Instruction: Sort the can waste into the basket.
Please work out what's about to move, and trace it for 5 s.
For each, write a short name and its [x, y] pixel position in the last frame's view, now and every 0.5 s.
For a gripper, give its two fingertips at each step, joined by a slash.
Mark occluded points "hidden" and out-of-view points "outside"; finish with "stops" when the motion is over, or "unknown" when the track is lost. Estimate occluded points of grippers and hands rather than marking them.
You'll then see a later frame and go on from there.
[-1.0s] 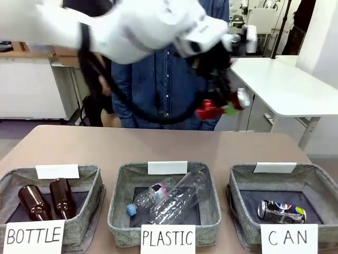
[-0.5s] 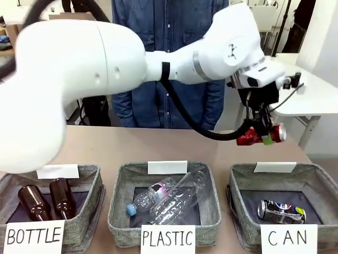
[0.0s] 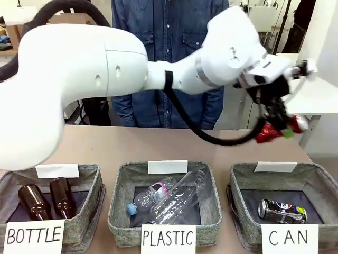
crushed red can: [281, 129] [306, 181] [295, 180] [281, 194] [264, 198] [266, 200] stops
black Pepsi can: [282, 213] [282, 213] [282, 213] [283, 214] [288, 216] [291, 218] stops
robot's left gripper: [283, 135]/[283, 127] [336, 194]/[334, 181] [308, 191]/[306, 178] [305, 190]/[302, 172] [298, 187]/[294, 160] [268, 178]/[261, 155] [265, 177]/[258, 155] [259, 175]/[249, 156] [238, 138]/[230, 128] [149, 109]/[151, 123] [125, 106]/[133, 125]
robot's right gripper: outside outside outside outside outside outside outside/[337, 94] [296, 120]/[293, 103] [294, 123]/[291, 105] [276, 116]/[275, 98] [238, 104]/[236, 82]

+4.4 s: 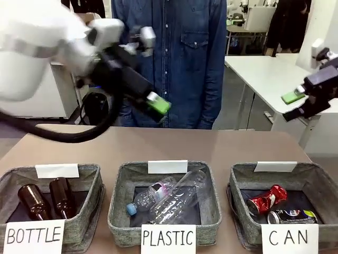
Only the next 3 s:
robot's left gripper: [168, 111]/[166, 119] [125, 106]/[133, 125] [125, 106]/[133, 125] [125, 106]/[133, 125] [106, 103]/[117, 125] [54, 90]/[57, 116] [55, 90]/[58, 115]
robot's right gripper: [284, 119]/[283, 101] [240, 106]/[238, 85] stops

